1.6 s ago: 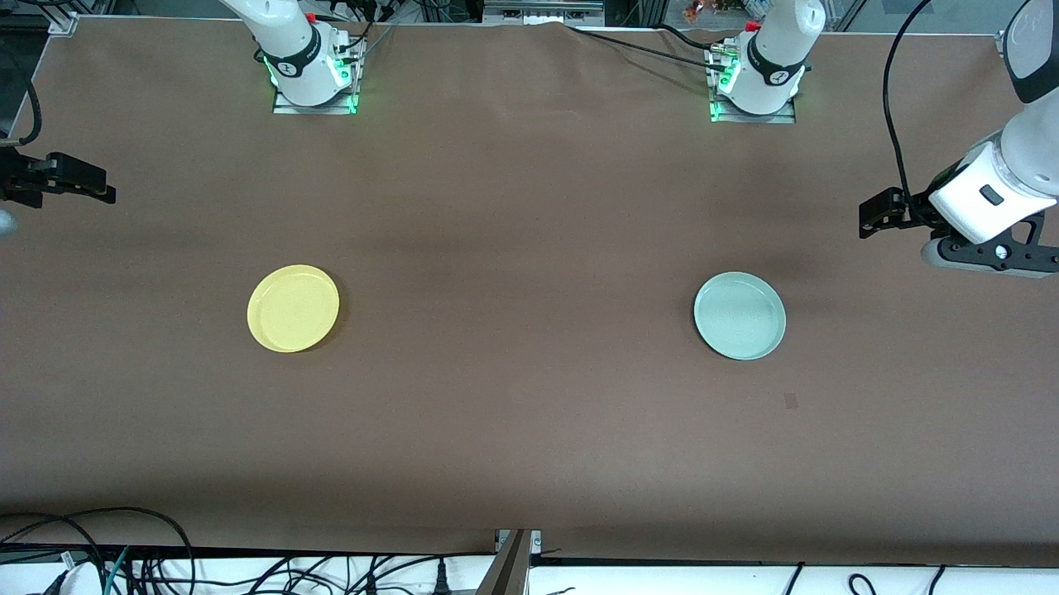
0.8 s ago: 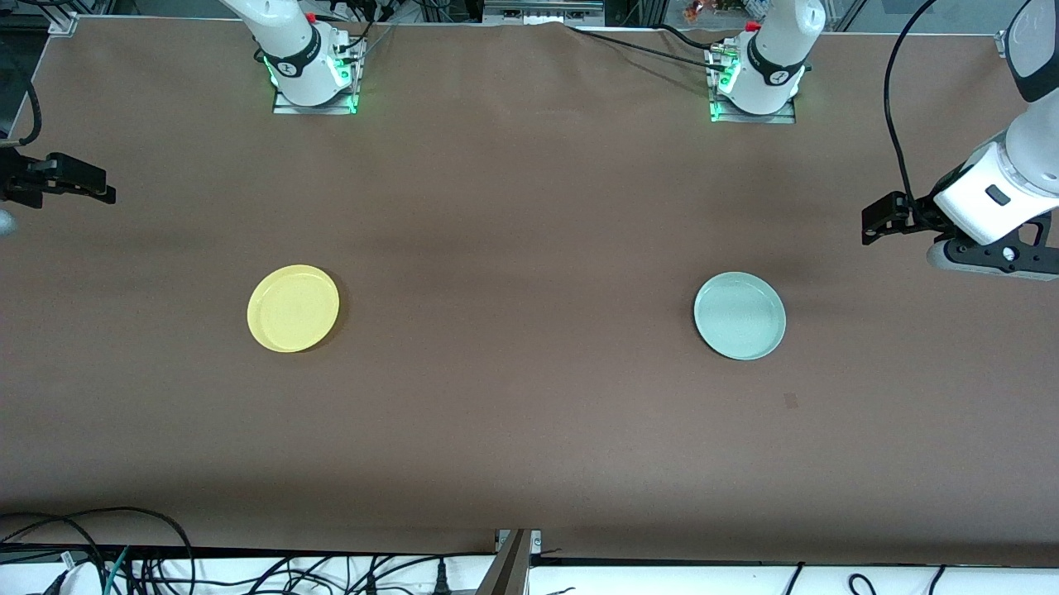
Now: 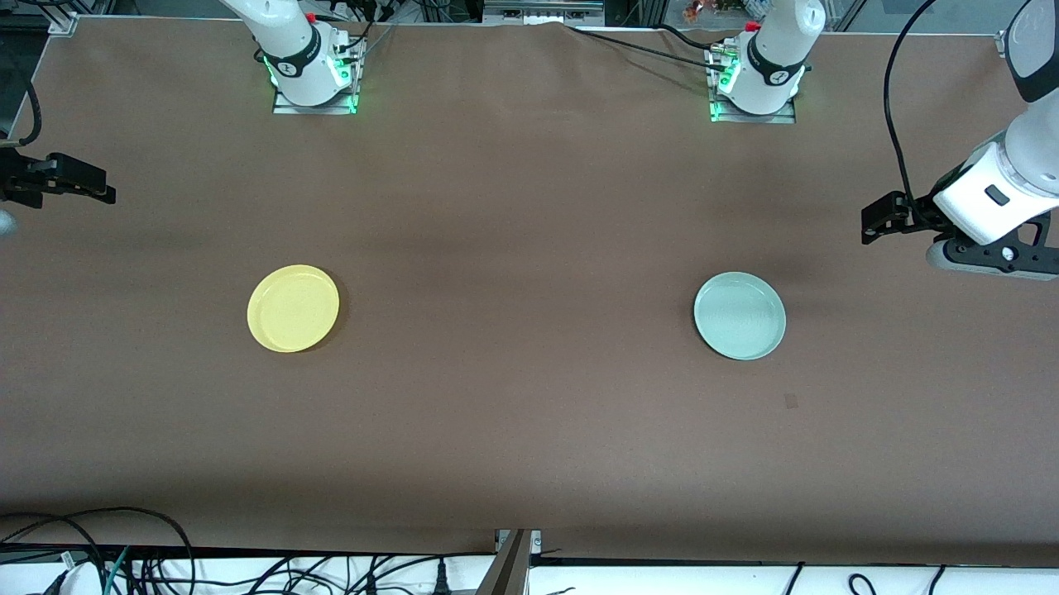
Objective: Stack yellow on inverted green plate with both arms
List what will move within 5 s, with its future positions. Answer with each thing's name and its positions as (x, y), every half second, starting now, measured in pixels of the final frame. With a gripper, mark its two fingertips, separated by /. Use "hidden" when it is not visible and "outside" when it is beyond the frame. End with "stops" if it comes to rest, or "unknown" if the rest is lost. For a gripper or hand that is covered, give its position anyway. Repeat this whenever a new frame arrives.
robot's left gripper: (864, 238)/(931, 246) (865, 238)/(931, 245) (858, 247)/(922, 255) (830, 284)/(889, 292) (832, 291)/(889, 297) (833, 304)/(886, 302) (794, 322)/(840, 320) (768, 312)/(810, 309) (764, 300)/(803, 297) (771, 299)/(780, 299) (778, 320)/(779, 321)
robot's right gripper: (43, 201)/(109, 197) (43, 201)/(109, 197) (43, 202)/(109, 198) (45, 209)/(109, 206) (62, 228)/(124, 225) (90, 271)/(147, 270) (141, 311)/(191, 310) (192, 317)/(234, 318) (217, 315)/(255, 317) (234, 310)/(268, 311) (237, 308)/(271, 307)

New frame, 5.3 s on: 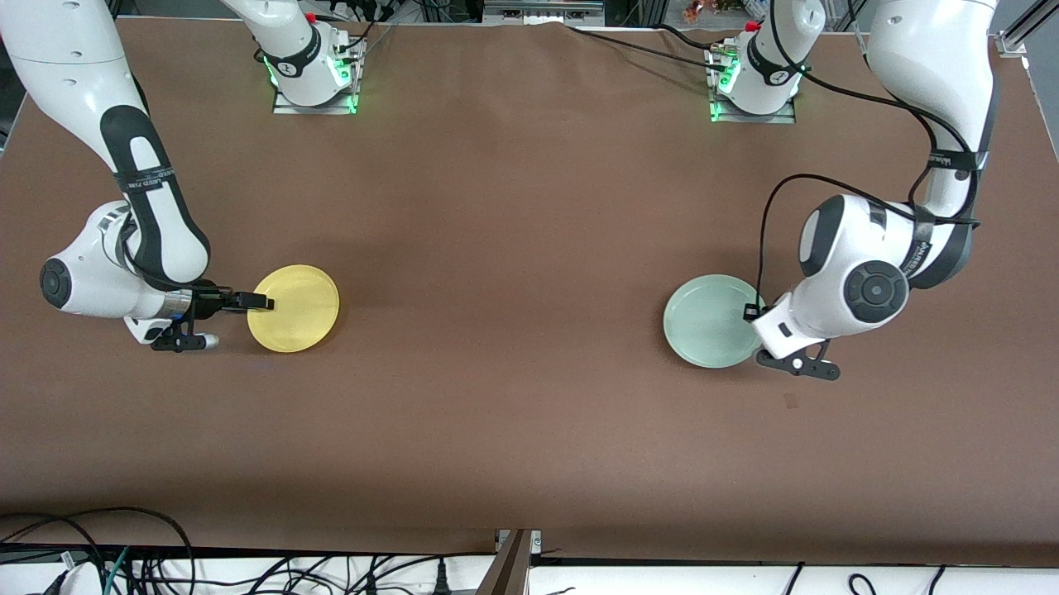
yellow plate: (293, 307) (293, 307) (297, 307) (293, 313) (273, 307) (250, 298) (232, 291) (234, 288) (244, 289) (273, 293) (312, 297)
pale green plate: (713, 321) (672, 317) (629, 304) (589, 282) (566, 280) (546, 281) (529, 275) (507, 257) stops
robot's left gripper: (762, 325)/(763, 325) (718, 320)/(719, 321) (662, 296)/(663, 296) (610, 262)/(611, 262) (571, 270)/(571, 270) (551, 266)/(551, 266) (532, 252)/(537, 246) (495, 231)/(520, 222) (448, 225)/(484, 227) (445, 239)/(487, 241) (479, 280)/(529, 278)
robot's right gripper: (237, 307)/(271, 305) (248, 306)/(268, 305) (258, 307)/(259, 307) (252, 312)/(253, 312) (231, 314)/(232, 314) (203, 307)/(204, 307) (180, 299)/(181, 299) (185, 296)/(186, 296) (196, 297)/(196, 297) (215, 298)/(216, 298) (257, 304)/(257, 304)

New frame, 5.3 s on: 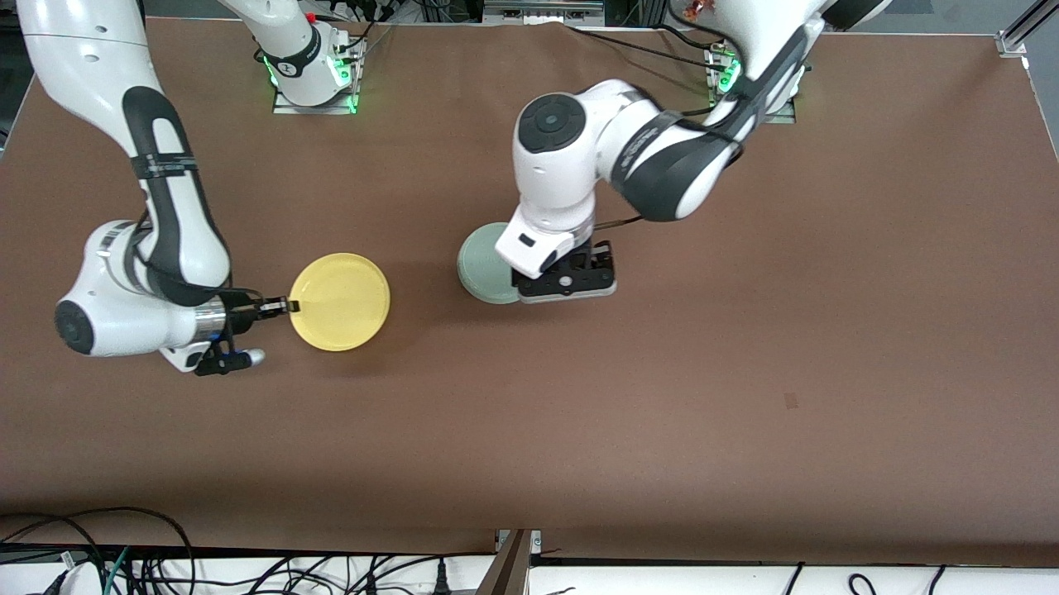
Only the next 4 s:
yellow plate: (339, 301) (412, 293) (459, 268) (493, 251) stops
robot's left gripper: (536, 289)/(591, 284) (645, 279)/(708, 280) (770, 258)/(840, 264) (843, 192)/(919, 200) (911, 183)/(982, 188) (880, 208)/(946, 213) (904, 213)/(972, 216) (933, 229)/(1002, 231) (919, 235)/(988, 238)
robot's right gripper: (297, 306)/(298, 306) (369, 293)/(369, 293) (415, 268)/(416, 268) (451, 247)/(451, 247) (452, 244)/(453, 244) (458, 245)/(459, 245) (444, 254)/(460, 254) (345, 276)/(390, 276) (218, 274)/(271, 270)

